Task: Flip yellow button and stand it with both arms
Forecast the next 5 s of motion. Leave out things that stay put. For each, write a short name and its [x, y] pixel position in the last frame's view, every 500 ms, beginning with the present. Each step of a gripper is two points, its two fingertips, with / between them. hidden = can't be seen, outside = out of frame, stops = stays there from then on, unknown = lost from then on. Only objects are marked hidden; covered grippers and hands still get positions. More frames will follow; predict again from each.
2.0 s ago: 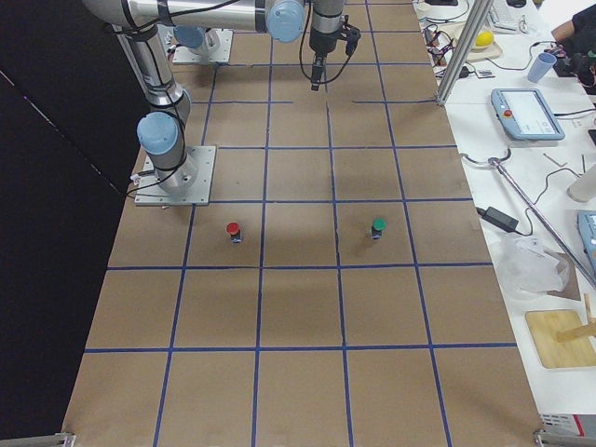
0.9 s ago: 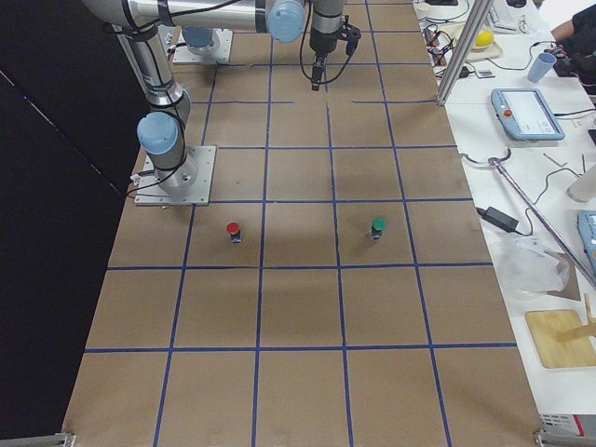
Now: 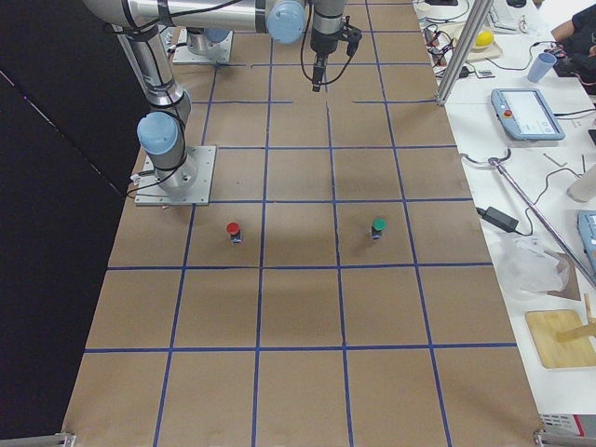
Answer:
robot's left gripper: outside outside/[290, 5] [293, 3]/[286, 11] [292, 6]/[286, 14] [293, 8]/[288, 15] [292, 10]/[288, 15] [293, 9]/[291, 12] [299, 9]/[297, 11] [305, 10]/[304, 9] [305, 5]/outside outside
robot's right gripper: [320, 72]/[316, 90] [313, 66]/[307, 85] [309, 67]/[303, 85] [308, 68]/[302, 86] [306, 63]/[301, 82] [306, 62]/[300, 80] [305, 63]/[300, 81] [305, 62]/[299, 81] [312, 53]/[299, 72] [329, 28]/[306, 45] [331, 14]/[305, 28]

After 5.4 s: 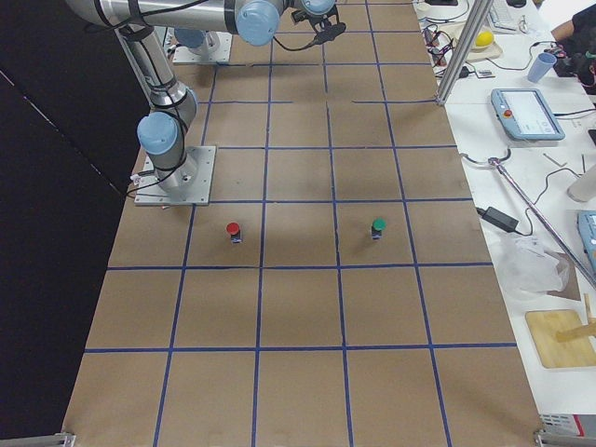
robot's left gripper: outside outside outside outside outside outside outside outside [306, 0]/outside [309, 9]/outside [312, 13]/[317, 11]
robot's right gripper: [330, 3]/[304, 17] outside/[297, 11] outside/[294, 8] outside/[293, 5] outside/[293, 1] outside/[295, 1] outside outside outside/[306, 1] [325, 19]/[313, 24] [321, 56]/[311, 63]

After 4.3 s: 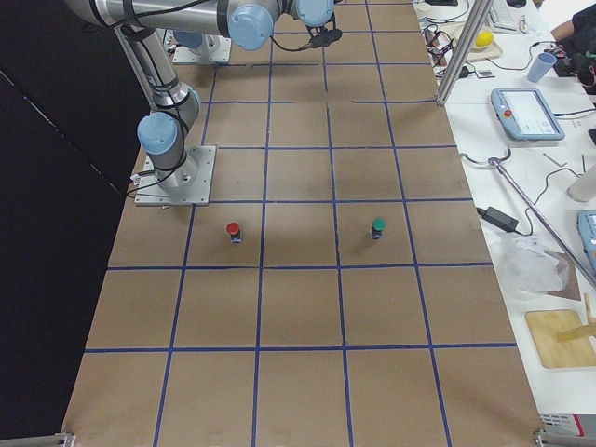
yellow push button: hidden hidden [307, 82] [316, 119] [319, 155] [321, 191] [322, 208] [322, 222] [321, 224] stops
robot's left gripper: [308, 4]/outside [311, 14]/[316, 6] [313, 6]/[320, 9] outside outside outside outside outside stops
robot's right gripper: [323, 5]/[311, 9] [323, 37]/[312, 44] [320, 76]/[312, 84] [326, 114]/[322, 124] [337, 149]/[337, 158] [331, 183]/[333, 192] [334, 202]/[336, 211] [332, 213]/[334, 222] [329, 214]/[330, 223] [326, 215]/[328, 224] [324, 216]/[326, 226]

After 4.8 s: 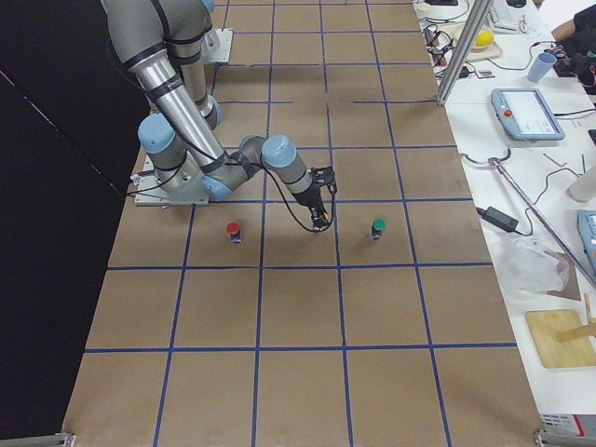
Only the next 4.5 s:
robot's right gripper: [325, 216]/[327, 225] [322, 217]/[323, 226] [318, 212]/[321, 231] [316, 208]/[316, 230] [316, 180]/[313, 204] [322, 138]/[317, 161] [323, 89]/[318, 109] [311, 53]/[306, 71] [303, 55]/[299, 73] [304, 60]/[299, 78]

